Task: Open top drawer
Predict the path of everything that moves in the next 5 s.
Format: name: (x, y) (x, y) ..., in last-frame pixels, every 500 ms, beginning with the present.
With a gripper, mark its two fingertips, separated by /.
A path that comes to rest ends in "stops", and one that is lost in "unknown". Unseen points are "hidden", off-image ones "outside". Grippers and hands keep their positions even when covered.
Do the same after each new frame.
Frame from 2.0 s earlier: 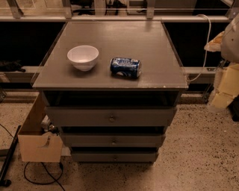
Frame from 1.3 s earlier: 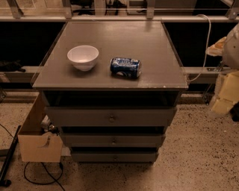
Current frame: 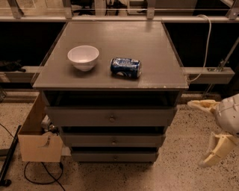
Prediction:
robot gripper: (188, 104)/(200, 165) (178, 107)/(194, 167) (177, 107)/(189, 167) (169, 106)/(176, 160) (162, 104)/(163, 153) (157, 103)/(153, 148) (158, 106)/(151, 150) (155, 102)/(144, 144) (151, 101)/(139, 141) (148, 99)/(135, 138) (149, 98)/(137, 135)

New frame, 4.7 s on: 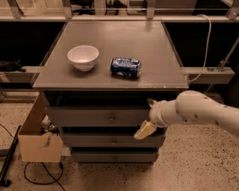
robot gripper: (148, 99)/(135, 137) (150, 97)/(138, 134) (149, 97)/(139, 129) (148, 99)/(140, 123) (147, 101)/(140, 120) (146, 103)/(141, 120) (146, 106)/(141, 120) (145, 107)/(142, 121) (145, 107)/(142, 121) (145, 108)/(141, 122) (145, 110)/(141, 124)

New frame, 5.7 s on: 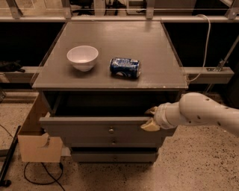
gray top drawer: (110, 115) (110, 116) (110, 116) (110, 116) (110, 116) (110, 118) stops
robot gripper: (145, 113)/(141, 127) (145, 114)/(142, 128) (146, 115)/(142, 129) (147, 113)/(142, 129) (149, 112)/(143, 132) (148, 120)/(145, 134) (147, 124)/(146, 134) (147, 124)/(145, 135) (146, 125)/(145, 135) (147, 123)/(142, 149) (150, 118)/(142, 155)

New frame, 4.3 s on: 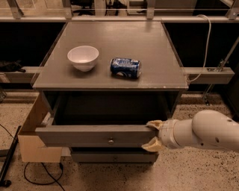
gray top drawer: (110, 120) (110, 120) (110, 120) (110, 120) (110, 120) (110, 120) (110, 120) (110, 125) (109, 127) stops
robot gripper: (146, 124)/(142, 147) (149, 120)/(142, 153) (151, 117)/(142, 157) (151, 114)/(142, 159) (147, 113)/(138, 158) (146, 115)/(138, 155) (142, 122)/(137, 144) (146, 130)/(143, 145) (148, 136)/(145, 150) (149, 138)/(146, 150) (147, 142)/(146, 152)

